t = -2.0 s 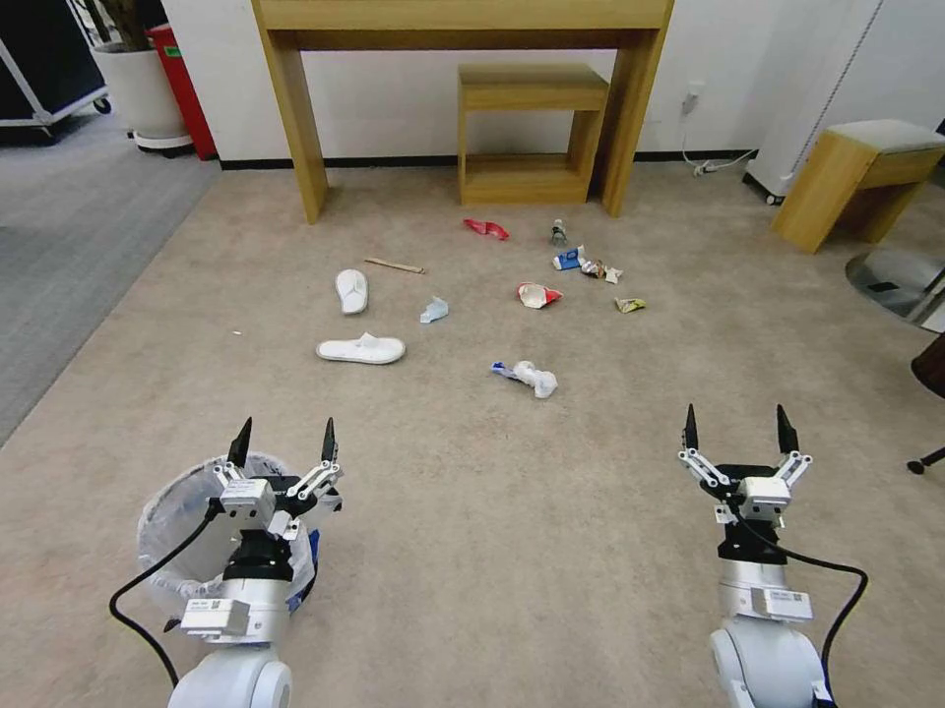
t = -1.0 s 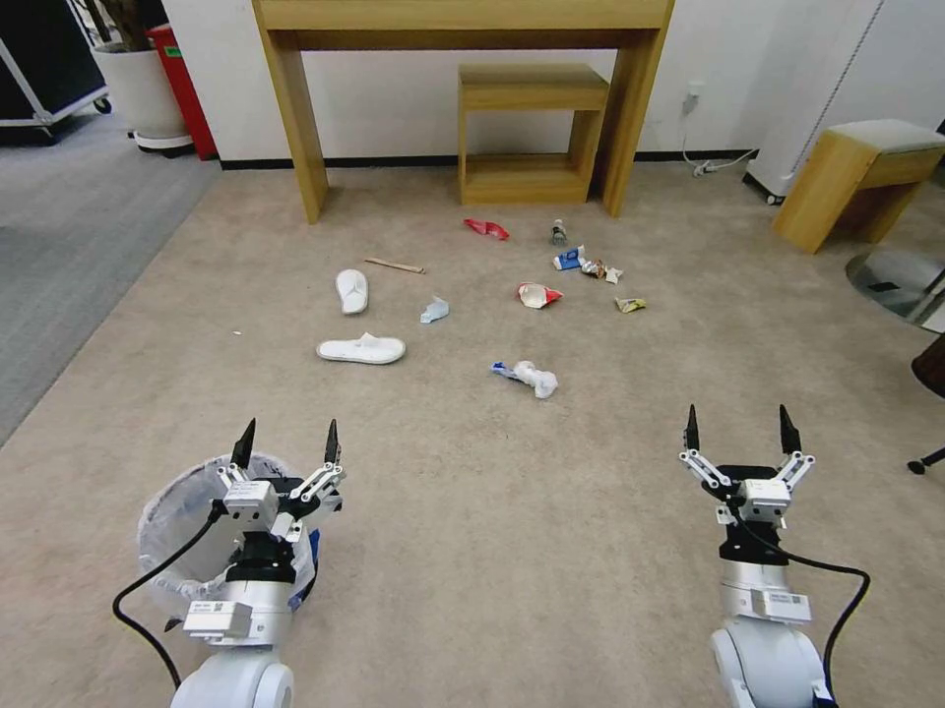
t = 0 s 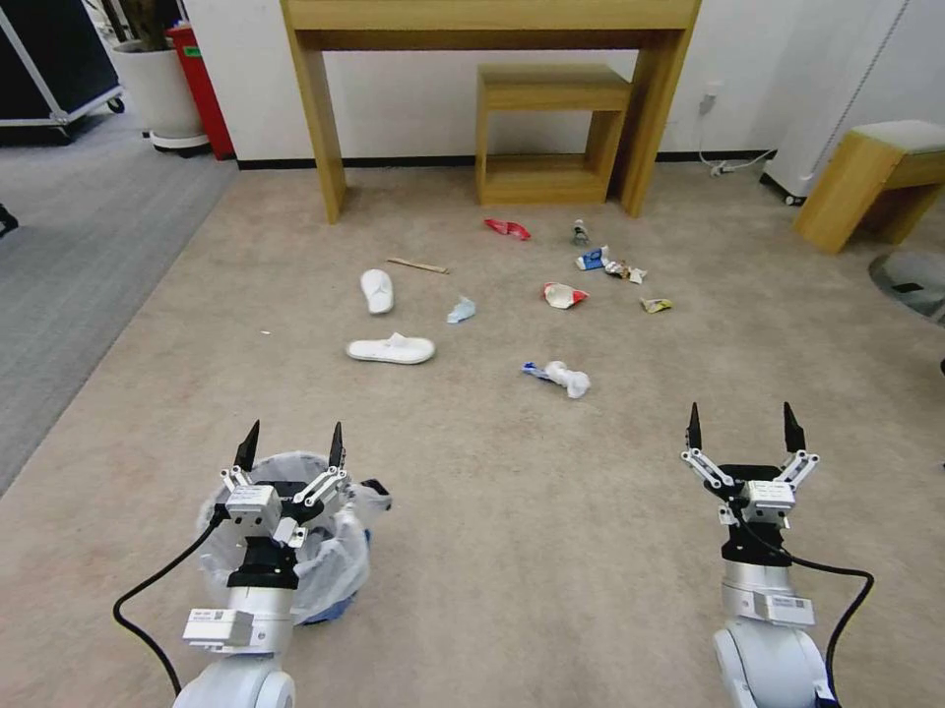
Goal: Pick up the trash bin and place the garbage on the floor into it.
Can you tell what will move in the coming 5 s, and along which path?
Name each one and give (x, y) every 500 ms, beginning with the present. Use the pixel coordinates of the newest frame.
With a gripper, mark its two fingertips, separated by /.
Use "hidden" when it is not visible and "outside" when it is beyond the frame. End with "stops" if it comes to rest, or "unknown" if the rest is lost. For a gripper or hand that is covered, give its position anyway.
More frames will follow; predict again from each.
trash bin with white liner: (285, 538) (307, 540) (320, 541) (340, 541) (343, 541) (345, 541) (368, 541) (378, 541) (389, 541) stops
crumpled white and blue plastic bag: (560, 378) (571, 378) (577, 378) (589, 378) (591, 378) (592, 378) (605, 378) (611, 378) stops

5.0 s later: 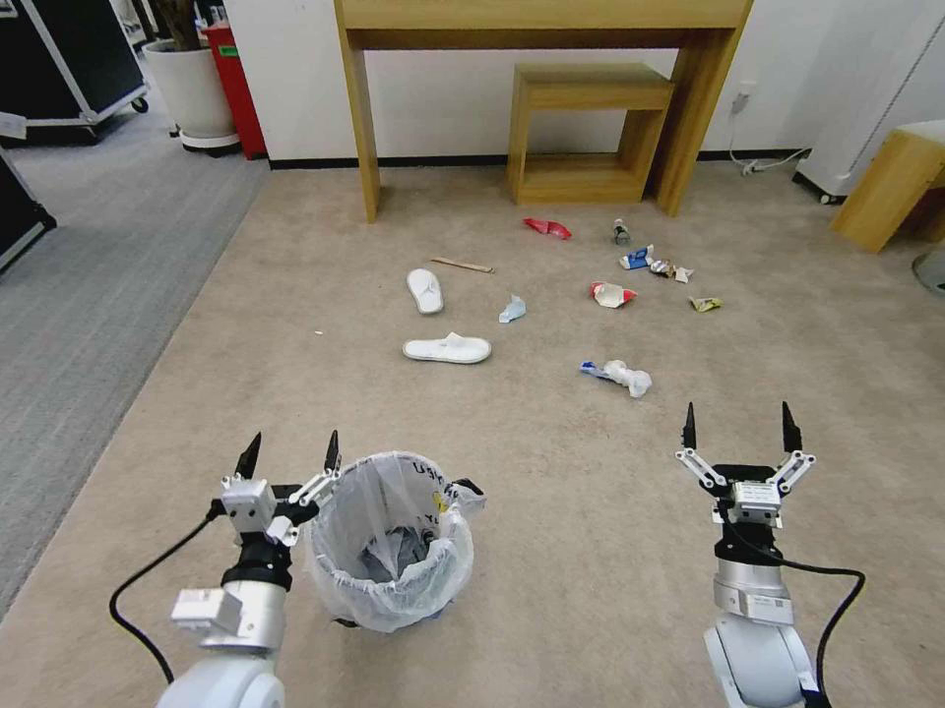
robot's left gripper: (263, 440)/(337, 435) (278, 455)/(345, 443) (314, 471)/(375, 458) (325, 467)/(380, 454) (268, 497)/(328, 491) (288, 537)/(349, 524) (286, 531)/(344, 519) (288, 543)/(347, 533) (298, 537)/(348, 527) (320, 536)/(337, 533) (318, 536)/(318, 536)
robot's right gripper: (788, 408)/(694, 408) (797, 411)/(702, 411) (803, 415)/(709, 415) (821, 427)/(726, 425) (840, 435)/(741, 433) (833, 433)/(736, 432) (842, 437)/(743, 435) (845, 438)/(745, 436) (847, 435)/(747, 433) (860, 436)/(758, 432) (841, 435)/(744, 431)

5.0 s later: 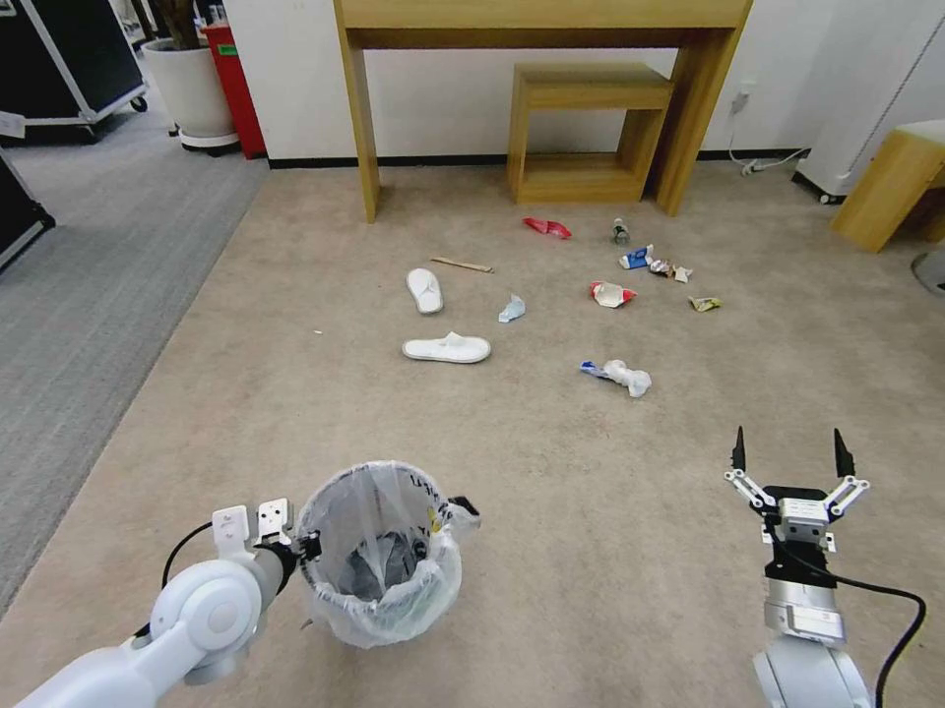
trash bin with white liner: (381, 553) (372, 512) (366, 530) (360, 547) (359, 555) (363, 556) (367, 561) (371, 567) (371, 575) (371, 575) (388, 614)
crumpled white and blue plastic bag: (619, 378) (619, 378) (623, 387) (627, 396) (634, 418) (643, 450) (656, 489) (672, 533) (687, 580) (690, 589) (690, 589)
robot's left gripper: (318, 536)/(318, 536) (307, 501)/(307, 500) (306, 523)/(306, 523) (286, 539)/(287, 539) (286, 536)/(287, 536) (292, 541)/(292, 541) (298, 547)/(298, 547) (300, 550)/(300, 550) (300, 557)/(301, 557) (300, 557)/(300, 557) (313, 601)/(313, 600)
robot's right gripper: (841, 435)/(744, 431) (851, 431)/(750, 424) (822, 441)/(726, 433) (798, 433)/(706, 428) (792, 433)/(702, 429) (791, 434)/(701, 430) (791, 434)/(701, 430) (800, 432)/(707, 429) (804, 434)/(710, 430) (832, 429)/(734, 421) (861, 404)/(771, 417)

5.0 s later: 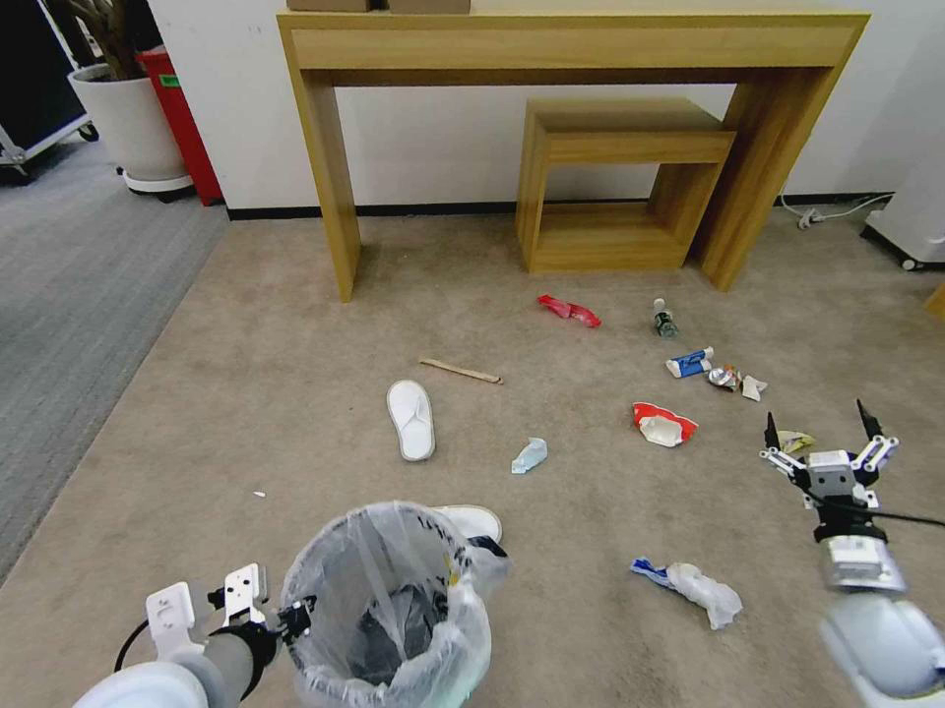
trash bin with white liner: (388, 614) (394, 599) (388, 612) (383, 617) (384, 631) (388, 634) (388, 635) (388, 637) (389, 634) (390, 632) (391, 626)
crumpled white and blue plastic bag: (690, 589) (690, 589) (690, 589) (690, 589) (685, 587) (670, 583) (658, 577) (655, 569) (661, 555) (667, 540) (668, 504)
robot's left gripper: (313, 601)/(313, 600) (317, 594)/(317, 594) (313, 604)/(313, 604) (307, 612)/(308, 612) (306, 628)/(306, 628) (310, 632)/(311, 632) (308, 635)/(308, 635) (310, 633)/(310, 633) (309, 629)/(310, 629) stops
robot's right gripper: (861, 404)/(771, 417) (803, 423)/(750, 465) (790, 470)/(758, 518) (787, 537)/(754, 581) (760, 559)/(724, 597) (741, 566)/(705, 603) (715, 568)/(683, 600) (702, 580)/(687, 595) (705, 580)/(704, 581) (700, 538)/(700, 538) (700, 515)/(700, 515)

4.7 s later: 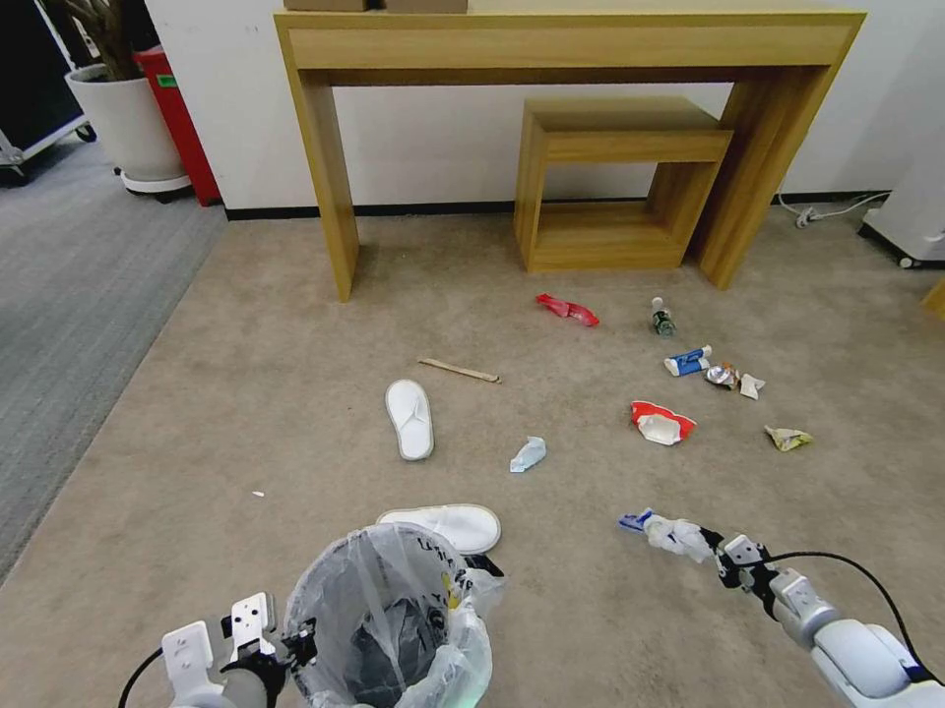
trash bin with white liner: (390, 631) (392, 623) (397, 616) (398, 599) (393, 580) (385, 566) (391, 563) (399, 569) (396, 566) (395, 565) (388, 564)
crumpled white and blue plastic bag: (669, 534) (668, 484) (648, 421) (582, 386) (511, 412) (453, 463) (437, 500) (405, 504) (372, 520) (366, 538) (369, 554)
robot's left gripper: (313, 625)/(313, 625) (314, 617)/(314, 617) (323, 607)/(323, 607) (330, 596)/(331, 596) (322, 569)/(322, 568) (317, 559)/(317, 559) (321, 556)/(321, 555) stops
robot's right gripper: (702, 530)/(701, 530) (703, 479)/(703, 479) (697, 420)/(697, 420) (633, 359)/(633, 359) (556, 366)/(556, 366) (501, 434)/(501, 434) (479, 472)/(479, 472) (441, 473)/(441, 473) (399, 487)/(399, 488) (398, 504)/(391, 516) (404, 476)/(377, 523)

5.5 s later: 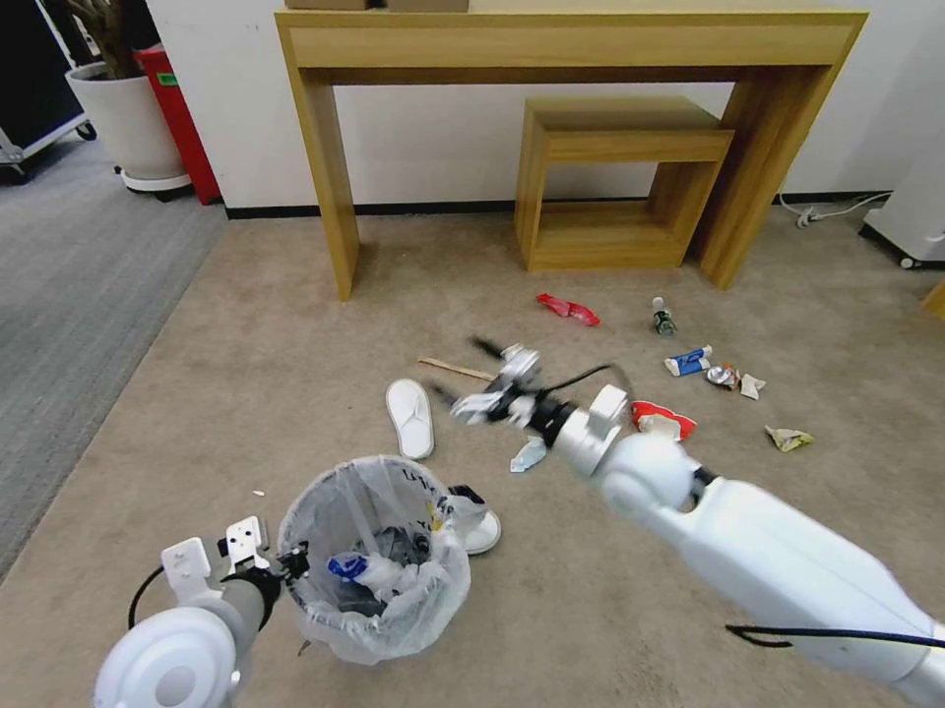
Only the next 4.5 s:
trash bin with white liner: (376, 559) (343, 549) (317, 540) (286, 526) (270, 532) (272, 538) (265, 530) (268, 539) stops
crumpled white and blue plastic bag: (375, 574) (340, 565) (315, 557) (281, 545) (266, 550) (267, 557) (260, 549) (263, 558) stops
robot's left gripper: (305, 547)/(305, 547) (272, 537)/(272, 537) (248, 529)/(249, 529) (210, 517)/(210, 517) (200, 520)/(200, 520) (201, 528)/(202, 528) (194, 522)/(195, 522) (198, 531)/(198, 531) stops
robot's right gripper: (479, 335)/(433, 376) (603, 338)/(550, 361) (634, 364)/(580, 383) (589, 389)/(543, 412) (516, 405)/(481, 445) (460, 426)/(437, 475) (442, 446)/(427, 495) (461, 469)/(446, 517) (473, 482)/(457, 529) (468, 493)/(452, 540)

